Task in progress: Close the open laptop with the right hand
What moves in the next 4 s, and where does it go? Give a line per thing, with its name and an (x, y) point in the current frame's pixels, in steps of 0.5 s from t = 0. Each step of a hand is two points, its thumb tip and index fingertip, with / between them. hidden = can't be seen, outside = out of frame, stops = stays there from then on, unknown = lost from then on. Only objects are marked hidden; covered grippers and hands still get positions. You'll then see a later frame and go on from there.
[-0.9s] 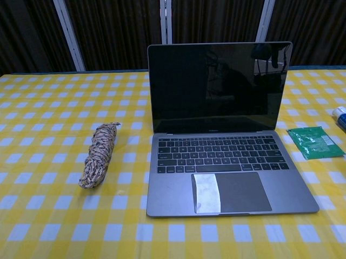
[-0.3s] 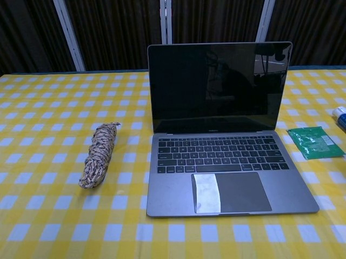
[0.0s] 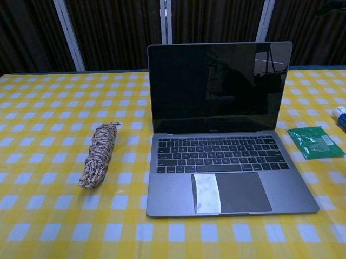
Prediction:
gray laptop: (224, 131) (224, 131) (225, 132) (229, 135) (233, 145) (234, 172) (234, 179) (234, 183) (232, 183)
five-fingered robot hand: (345, 33)/(316, 14) (272, 46)/(236, 24) (236, 57)/(204, 39) (237, 55)/(207, 43) (246, 65)/(212, 60) (258, 108)/(215, 112) (263, 164)/(218, 169) (269, 196)/(223, 201) (275, 194)/(228, 199)

